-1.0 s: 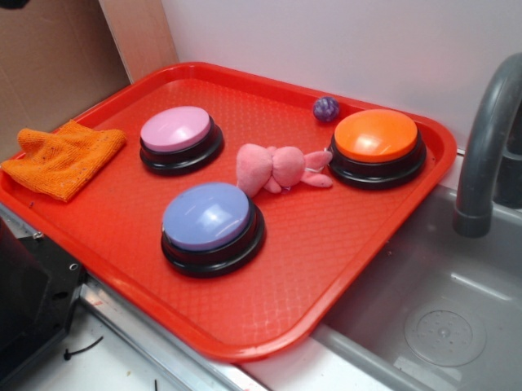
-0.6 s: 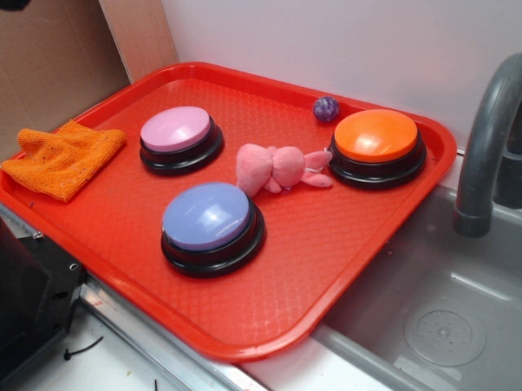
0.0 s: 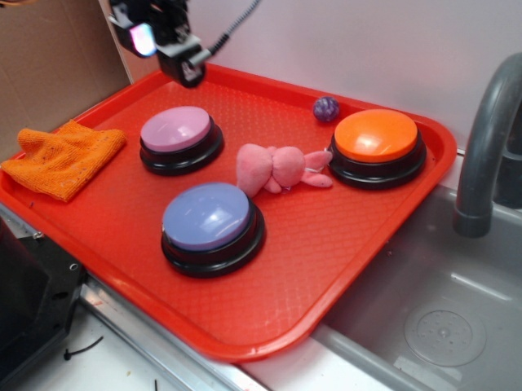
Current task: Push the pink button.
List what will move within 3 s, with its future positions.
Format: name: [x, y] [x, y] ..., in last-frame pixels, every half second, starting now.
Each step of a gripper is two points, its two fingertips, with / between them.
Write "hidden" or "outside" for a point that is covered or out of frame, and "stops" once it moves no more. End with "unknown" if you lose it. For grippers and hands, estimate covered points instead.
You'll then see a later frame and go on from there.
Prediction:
robot's right gripper: [144, 52]/[183, 74] [181, 100]/[209, 128] [175, 104]/[202, 132] [157, 93]/[184, 118] [133, 71]/[163, 95] [122, 55]/[154, 78] [124, 37]/[158, 59]

